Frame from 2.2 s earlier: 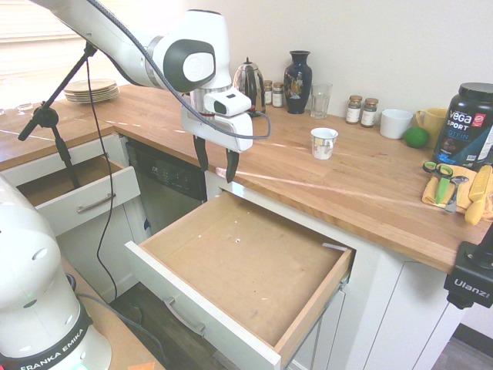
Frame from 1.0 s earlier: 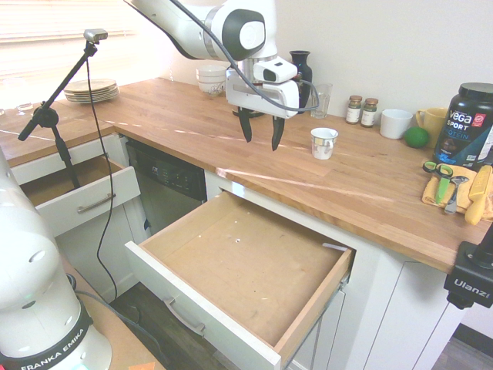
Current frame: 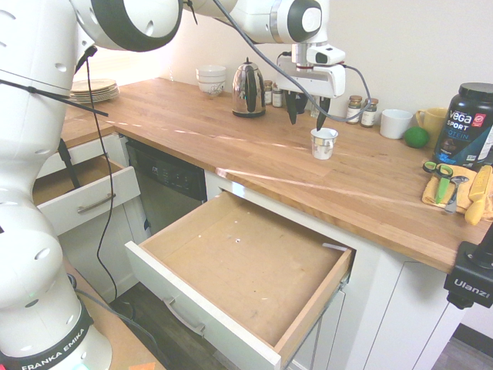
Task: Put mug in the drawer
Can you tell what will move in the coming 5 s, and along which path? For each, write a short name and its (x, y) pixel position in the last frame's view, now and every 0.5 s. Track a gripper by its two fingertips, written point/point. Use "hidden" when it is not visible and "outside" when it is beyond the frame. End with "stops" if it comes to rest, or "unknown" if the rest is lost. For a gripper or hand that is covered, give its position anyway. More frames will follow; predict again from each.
gripper: (320, 128)/(298, 122) (330, 130)/(308, 124) (326, 137)/(305, 131) (324, 146)/(303, 139) (324, 153)/(303, 146) (323, 154)/(303, 146) (320, 151)/(308, 146) (315, 149)/(312, 148) (314, 148)/(314, 148) (315, 145)/(315, 145) (317, 137)/(317, 137)

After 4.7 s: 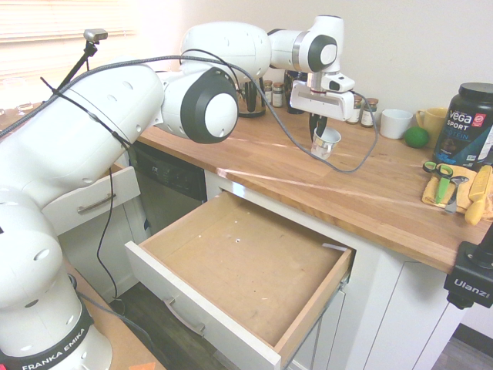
white patterned mug: (325, 143) (323, 130) (320, 117) (317, 104) (305, 109) (290, 119) (267, 155) (241, 202) (238, 232) (237, 253) (236, 264)
gripper: (316, 141)/(316, 141) (316, 131)/(316, 131) (313, 117)/(313, 117) (309, 102)/(309, 102) (301, 104)/(301, 104) (283, 114)/(283, 114) (262, 149)/(262, 149) (228, 202)/(228, 202) (229, 225)/(229, 225) (229, 245)/(229, 245) (227, 258)/(227, 258)

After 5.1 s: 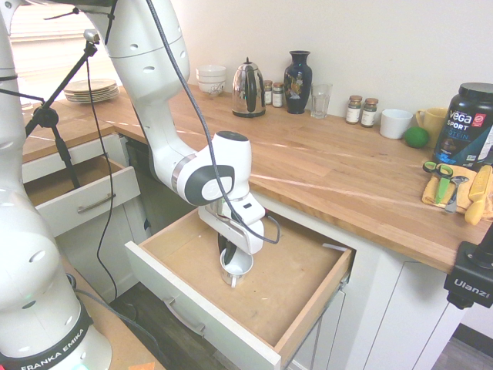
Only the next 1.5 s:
white patterned mug: (236, 266) (240, 262) (241, 260) (243, 258)
gripper: (227, 259)/(227, 259) (231, 260)/(231, 260) (236, 256)/(236, 256) (238, 254)/(237, 254)

